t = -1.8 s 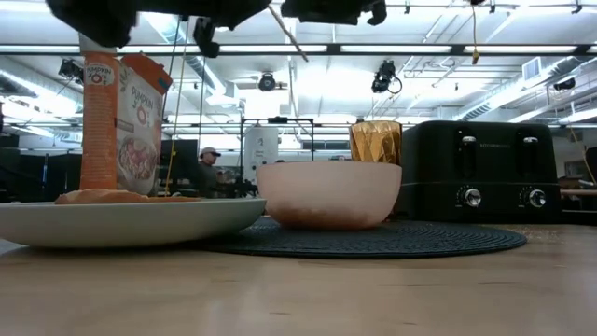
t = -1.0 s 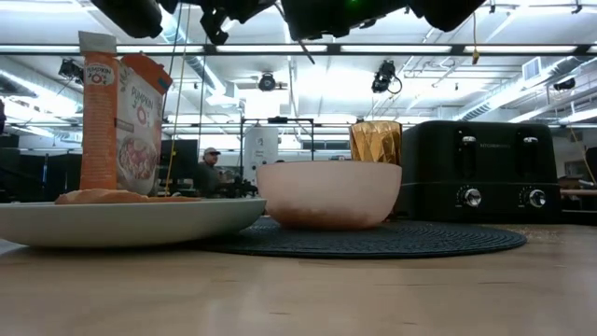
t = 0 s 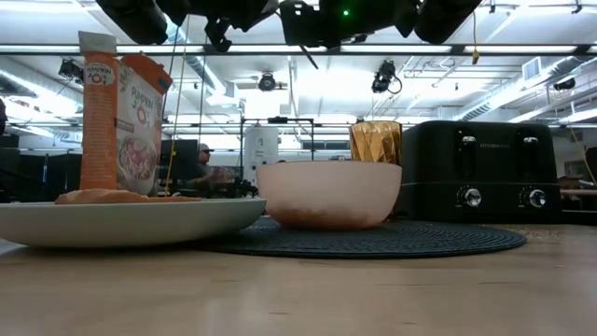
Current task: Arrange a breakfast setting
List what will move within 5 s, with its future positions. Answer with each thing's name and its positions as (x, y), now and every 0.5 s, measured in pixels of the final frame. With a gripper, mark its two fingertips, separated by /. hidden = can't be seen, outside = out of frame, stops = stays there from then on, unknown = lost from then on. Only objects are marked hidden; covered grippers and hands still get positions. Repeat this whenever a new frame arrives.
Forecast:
gold spoon: (293, 35) (295, 33) (347, 6) hidden (485, 86) (518, 165) (485, 190) (451, 214) (449, 221) stops
left gripper: (279, 8)/(272, 8) (271, 15)/(252, 8) outside outside outside outside outside outside outside outside outside
right gripper: (287, 32)/(285, 26) (289, 31)/(288, 25) (333, 3)/(339, 0) outside (494, 93)/(498, 83) (532, 173)/(533, 161) (496, 199)/(495, 189) (461, 225)/(457, 217) (458, 227)/(450, 219) (444, 211)/(459, 200) (446, 190)/(463, 174)

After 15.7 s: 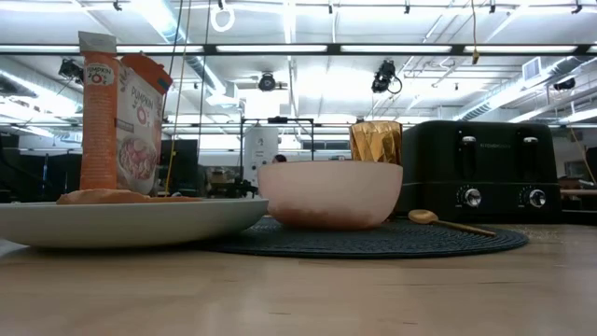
red and yellow apple: hidden (229, 78) (246, 138) (256, 171) (259, 187) (260, 194) stops
left gripper: outside (215, 50)/(221, 62) (243, 114)/(245, 122) (255, 148)/(256, 154) (256, 163)/(258, 168) (257, 171)/(259, 174) (257, 166)/(259, 168) (261, 138)/(261, 137) (269, 48)/(263, 44) (247, 15)/(240, 5) (197, 18)/(194, 6)
right gripper: outside outside (367, 38)/(368, 31) (453, 40)/(448, 34) (465, 26)/(458, 20) (448, 15)/(440, 9) (444, 16)/(437, 8) outside outside (371, 11)/(375, 6) (433, 11)/(437, 7)

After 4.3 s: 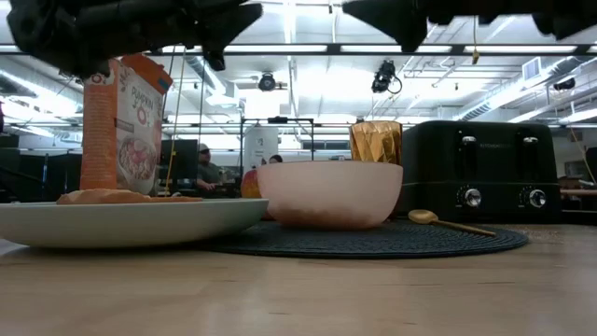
left gripper: (262, 10)/(252, 3) (224, 22)/(222, 9) (156, 12)/(151, 2) (160, 48)/(154, 35) (165, 72)/(161, 62) (166, 78)/(164, 68) (164, 78)/(162, 72) stops
right gripper: (342, 9)/(346, 4) (414, 14)/(418, 9) (462, 7)/(465, 3) (468, 49)/(478, 37) (467, 56)/(471, 52) (458, 80)/(462, 75) (459, 87)/(462, 83) stops

